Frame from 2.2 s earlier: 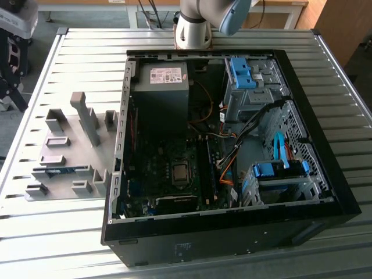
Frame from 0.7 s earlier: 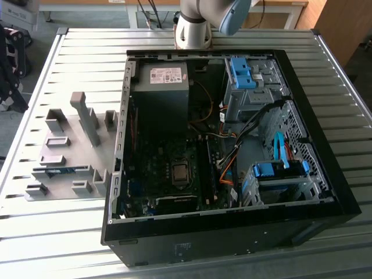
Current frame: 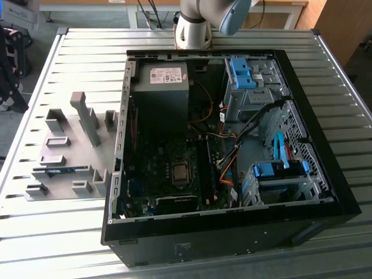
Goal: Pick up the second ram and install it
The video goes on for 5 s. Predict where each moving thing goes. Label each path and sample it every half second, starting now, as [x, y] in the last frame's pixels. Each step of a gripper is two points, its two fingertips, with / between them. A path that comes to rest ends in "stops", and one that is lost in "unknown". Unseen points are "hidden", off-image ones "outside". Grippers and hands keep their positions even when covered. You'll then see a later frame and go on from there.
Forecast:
black two-finger gripper: [26, 111]/[23, 80] [26, 111]/[23, 84] [26, 112]/[23, 87] [26, 113]/[23, 92] [26, 114]/[24, 97] [27, 115]/[24, 103] [28, 116]/[24, 108] [29, 118]/[25, 114] [30, 119]/[26, 118] [33, 121]/[28, 123] [35, 124]/[31, 127]

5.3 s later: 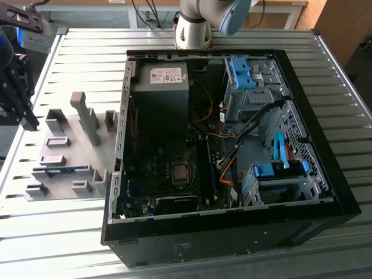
black two-finger gripper: [37, 125]/[32, 130] [39, 122]/[32, 135] [41, 122]/[33, 139] [44, 126]/[36, 144] [45, 129]/[38, 146] [46, 132]/[39, 149] [47, 135]/[40, 152] [47, 138]/[40, 155] [48, 139]/[41, 156] [50, 142]/[43, 159] [51, 144]/[45, 162]

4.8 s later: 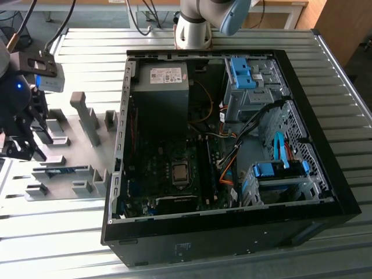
black two-finger gripper: [51, 144]/[44, 161] [52, 145]/[46, 163] [53, 147]/[47, 164] [55, 150]/[49, 166] [56, 152]/[51, 169] [58, 154]/[52, 171] [59, 156]/[53, 172] [60, 159]/[55, 174] [62, 162]/[57, 176] [63, 164]/[58, 177] [63, 166]/[59, 177]

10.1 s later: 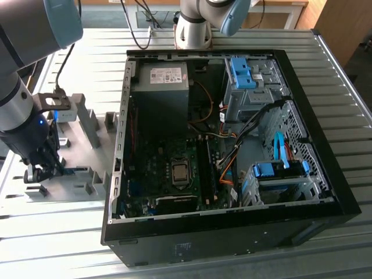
green RAM stick: [61, 172] [61, 171] [60, 169] [59, 168] [58, 167] [57, 165] [56, 165] stops
black two-finger gripper: [62, 171]/[61, 174] [61, 170]/[60, 173] [60, 168]/[59, 171] [59, 167]/[58, 170] [58, 165]/[57, 168] [57, 164]/[56, 167] [57, 164]/[56, 167] stops

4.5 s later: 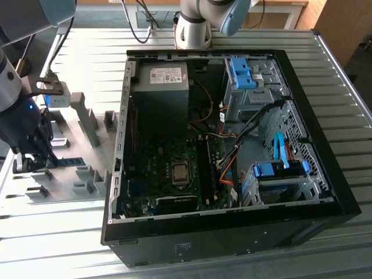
green RAM stick: [55, 163] [55, 163] [55, 162] [54, 162] [54, 161] [53, 160] [53, 159] [52, 158] [51, 157] [50, 155] [49, 153]
black two-finger gripper: [56, 162]/[55, 165] [55, 162]/[54, 165] [55, 161]/[54, 164] [55, 161]/[54, 164] [55, 160]/[54, 163] [54, 159]/[53, 162] [53, 158]/[52, 161] [53, 157]/[52, 160] [52, 156]/[51, 159] [51, 154]/[50, 157] [50, 152]/[48, 155]

